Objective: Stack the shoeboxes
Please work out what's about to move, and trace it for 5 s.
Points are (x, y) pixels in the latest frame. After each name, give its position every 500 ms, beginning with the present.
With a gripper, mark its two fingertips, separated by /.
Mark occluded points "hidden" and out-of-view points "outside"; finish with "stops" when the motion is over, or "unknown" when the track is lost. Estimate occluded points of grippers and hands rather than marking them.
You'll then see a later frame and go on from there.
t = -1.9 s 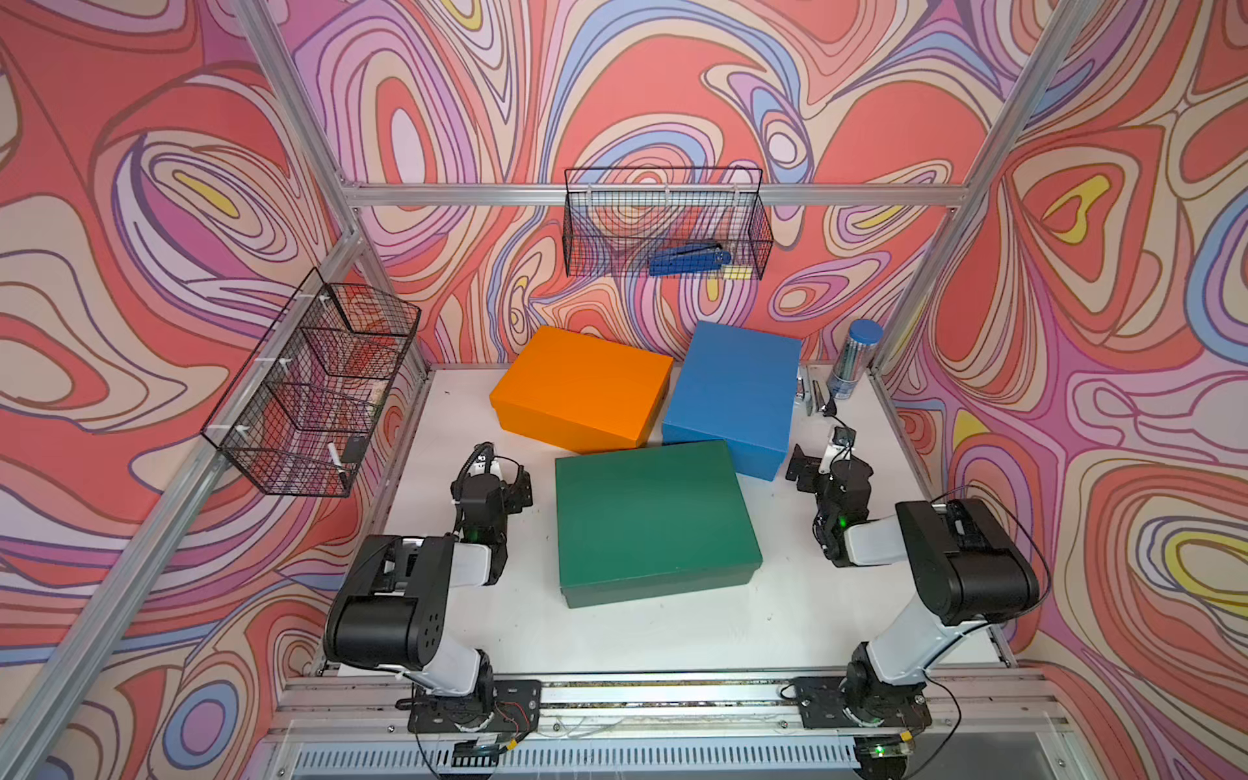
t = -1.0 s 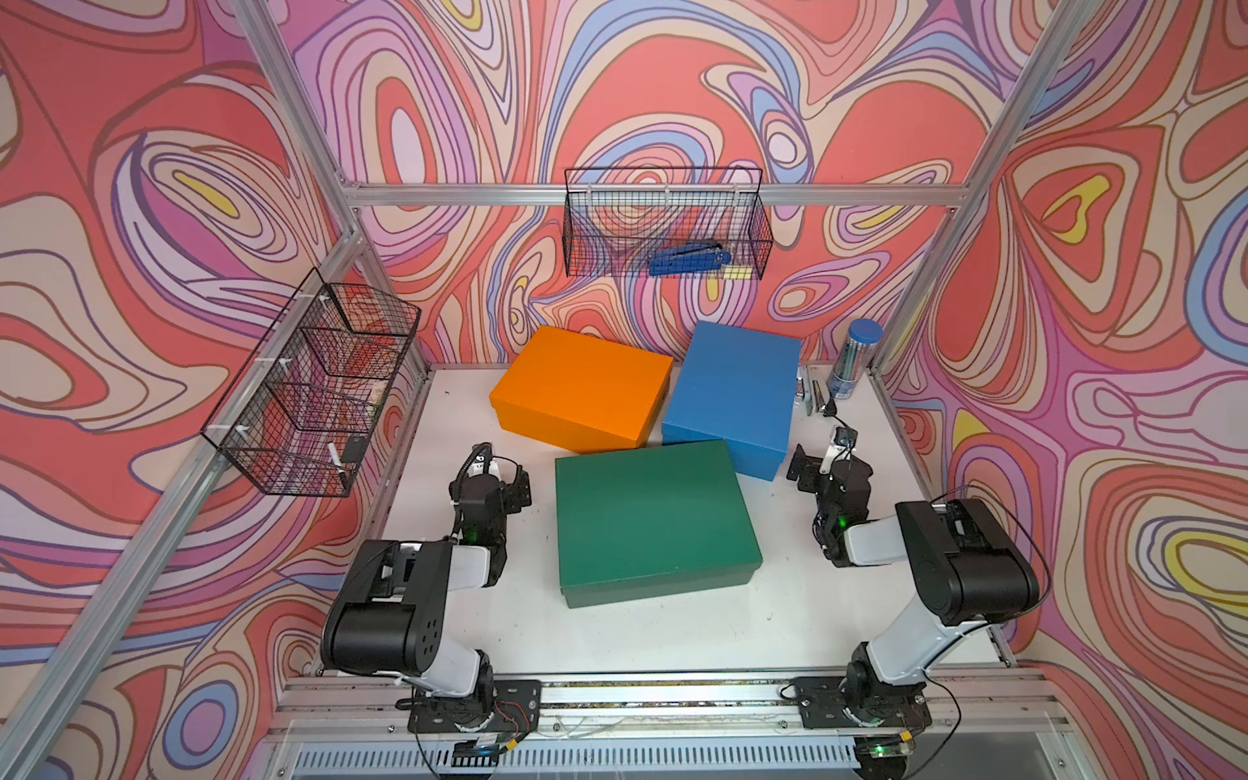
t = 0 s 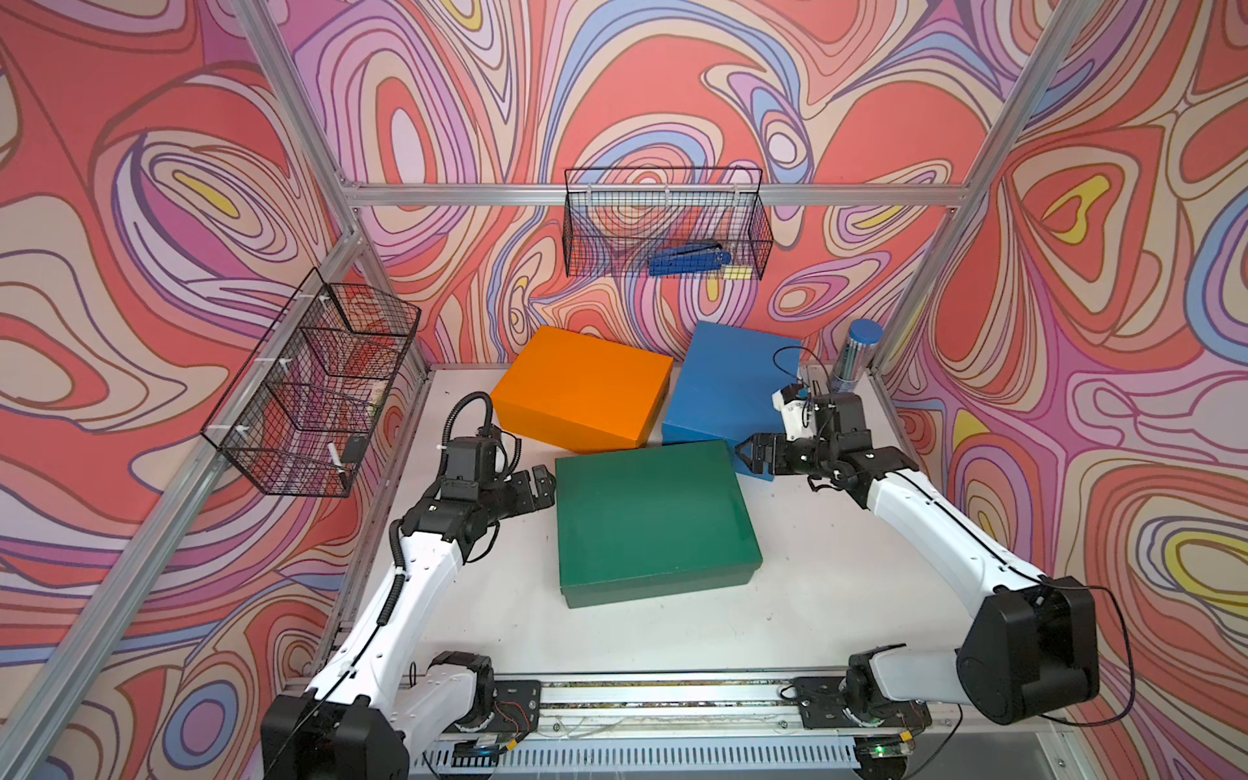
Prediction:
robot's left gripper: (506, 493)/(553, 481) (545, 518)/(589, 506) (565, 519)/(610, 510) (566, 506)/(612, 501) (515, 448)/(566, 443) (504, 398)/(552, 396) (492, 369)/(538, 369) (491, 370)/(534, 369) (500, 381)/(540, 376) (490, 400)/(530, 391) (485, 403)/(525, 392)
robot's right gripper: (736, 449)/(773, 450) (712, 488)/(748, 494) (714, 511)/(748, 521) (721, 519)/(760, 530) (710, 436)/(750, 446) (657, 405)/(698, 414) (631, 396)/(671, 406) (621, 393)/(662, 403) (619, 396)/(660, 408) (610, 394)/(648, 406) (605, 395)/(643, 407)

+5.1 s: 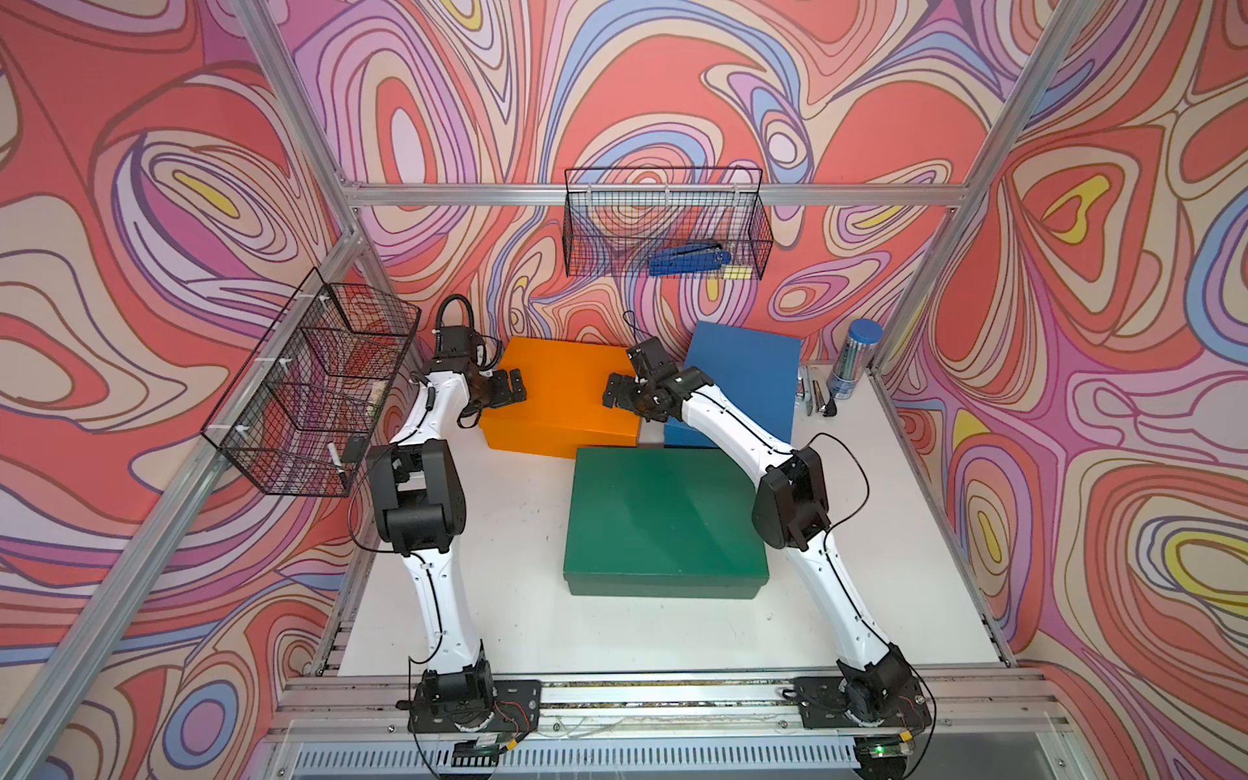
orange shoebox: (564, 396) (563, 392) (562, 377) (571, 370) (594, 369) (622, 398) (637, 441) (641, 458) (640, 455) (643, 456) (656, 471)
robot's left gripper: (485, 403)/(526, 392) (488, 402)/(526, 389) (478, 365)/(519, 352) (481, 364)/(524, 350) (496, 390)/(541, 375) (528, 442)/(574, 427) (534, 471)/(582, 459) (535, 452)/(586, 450) (531, 444)/(581, 441) (543, 447)/(588, 442) (554, 478)/(599, 475)
robot's right gripper: (605, 395)/(642, 407) (607, 388)/(640, 400) (607, 369)/(638, 383) (616, 358)/(647, 373) (639, 343)/(673, 359) (671, 361)/(711, 374) (688, 425)/(731, 438) (695, 450)/(742, 462) (700, 442)/(744, 453) (695, 436)/(736, 446) (713, 451)/(752, 462)

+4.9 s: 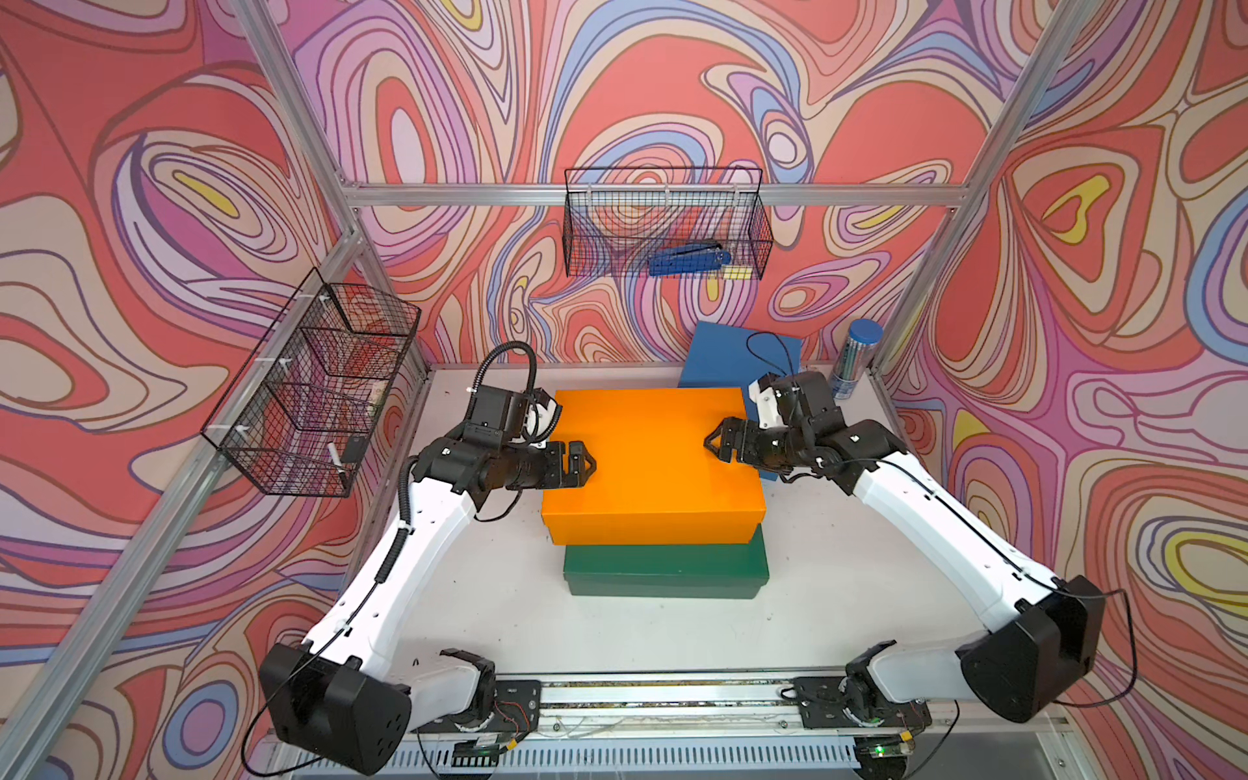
orange shoebox: (653, 466) (664, 483) stops
blue shoebox: (733, 398) (733, 398) (733, 398) (733, 398) (733, 398) (733, 398) (721, 398) (688, 396) (673, 396) stops
robot's left gripper: (551, 469)/(595, 466) (561, 490)/(607, 488) (563, 494)/(610, 491) (554, 483)/(605, 485) (523, 449)/(576, 447) (531, 418)/(578, 410) (525, 413)/(571, 403) (521, 414)/(566, 402) (527, 407)/(570, 394) (549, 383)/(587, 370) (573, 384)/(607, 372)
robot's right gripper: (706, 442)/(745, 453) (723, 465)/(762, 477) (725, 466)/(765, 480) (730, 460)/(775, 474) (797, 418)/(843, 441) (785, 414)/(816, 442) (763, 391)/(782, 423) (726, 386)/(742, 418) (711, 377)/(728, 406) (725, 363)/(748, 389) (729, 402)/(753, 426)

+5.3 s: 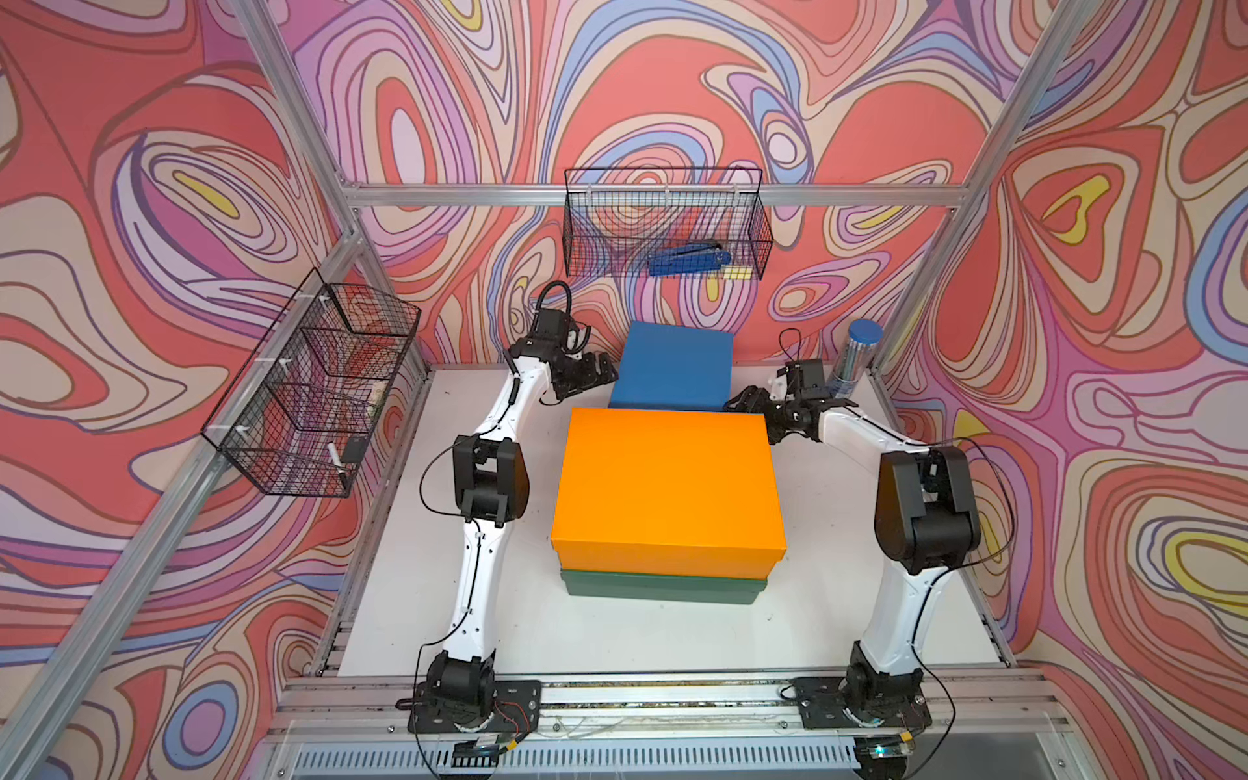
blue shoebox: (671, 396) (668, 396) (665, 396) (664, 396) (657, 396) (652, 395) (648, 393) stops
robot's left gripper: (582, 387)/(616, 375) (599, 382)/(631, 368) (607, 380)/(638, 366) (592, 387)/(622, 370) (594, 390)/(622, 370) (595, 404)/(623, 383) (593, 409)/(619, 389) (588, 416)/(614, 396) (584, 414)/(612, 393) (588, 408)/(615, 386) (588, 387)/(614, 365)
robot's right gripper: (725, 407)/(744, 426) (708, 409)/(723, 426) (716, 407)/(736, 430) (724, 367)/(745, 391) (703, 373)/(722, 396) (683, 363)/(699, 379) (677, 357)/(688, 371) (668, 358)/(681, 373) (669, 365)/(687, 383) stops

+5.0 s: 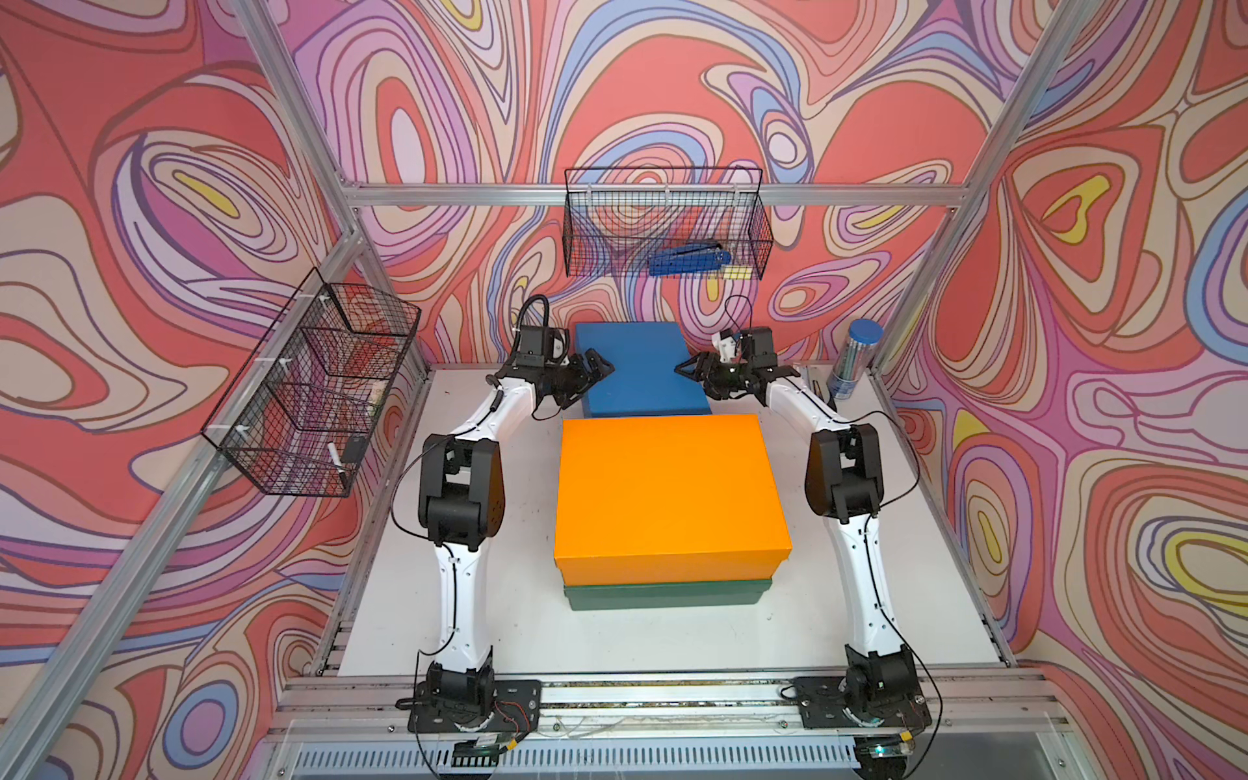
blue shoebox: (643, 388) (643, 367) (643, 349) (642, 344) (642, 340) (643, 337) (643, 337) (640, 347) (631, 359) (624, 374) (631, 390)
robot's left gripper: (588, 389)/(615, 367) (585, 372)/(612, 350) (581, 361)/(609, 338) (580, 349)/(607, 325) (576, 336)/(603, 309) (574, 328)/(596, 297) (575, 328)/(594, 296) (571, 339)/(591, 305) (566, 349)/(588, 316) (561, 356)/(586, 326) (572, 362)/(601, 336)
robot's right gripper: (676, 369)/(688, 382) (679, 342)/(690, 357) (681, 319)/(690, 336) (685, 300)/(693, 318) (686, 293)/(691, 314) (687, 286)/(689, 309) (689, 287)/(689, 311) (689, 300)/(692, 326) (689, 309)/(693, 336) (686, 340)/(692, 367) (694, 375)/(704, 401)

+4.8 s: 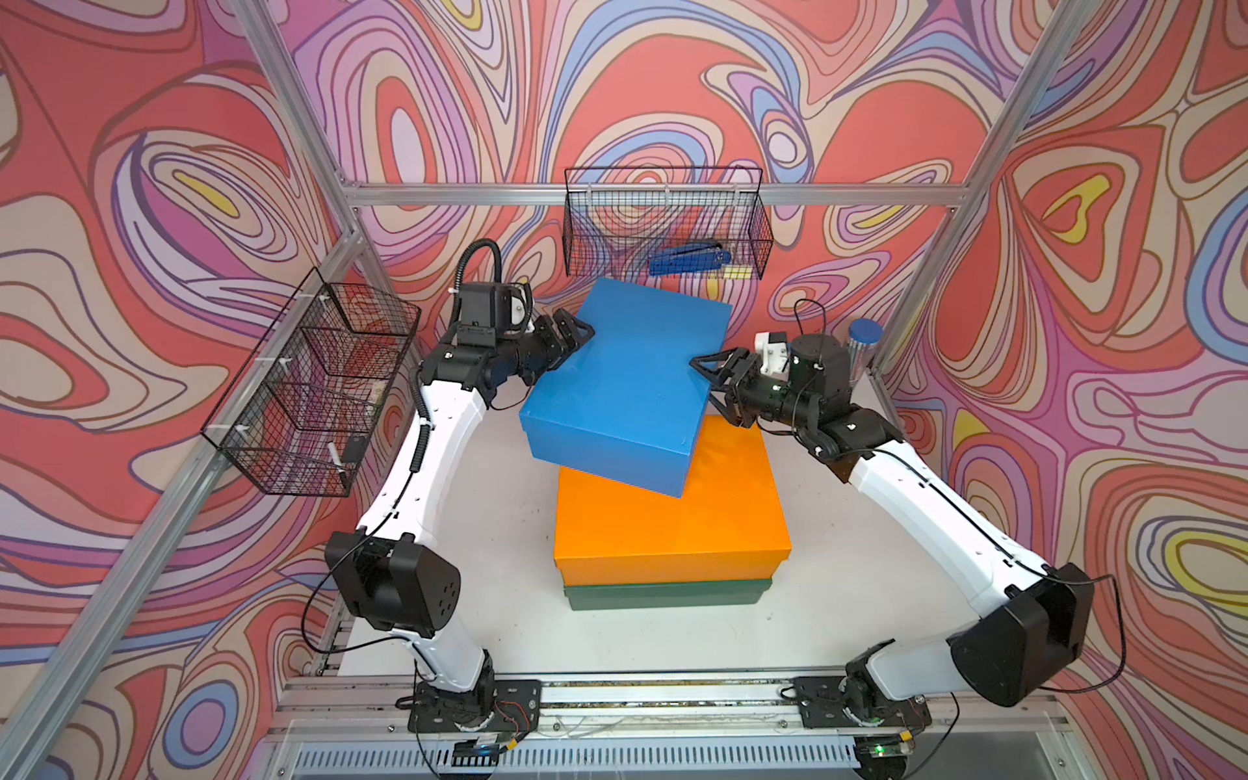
blue shoebox: (628, 384) (634, 397) (636, 404) (637, 414) (643, 420) stops
robot's left gripper: (568, 359)/(595, 332) (573, 360)/(605, 336) (579, 363)/(611, 341) (580, 363)/(613, 342) (583, 364)/(624, 346) (548, 360)/(592, 342) (492, 388)/(541, 369) (476, 445)/(528, 424) (495, 458)/(540, 432) (506, 455)/(548, 428) (534, 450)/(575, 425)
robot's right gripper: (690, 361)/(699, 388) (693, 387)/(705, 413) (690, 405)/(705, 431) (680, 421)/(698, 445) (684, 421)/(715, 451) (698, 436)/(736, 460) (750, 385)/(793, 407) (762, 343)/(803, 354) (736, 342)/(765, 347) (730, 345)/(753, 350) (729, 350)/(749, 356)

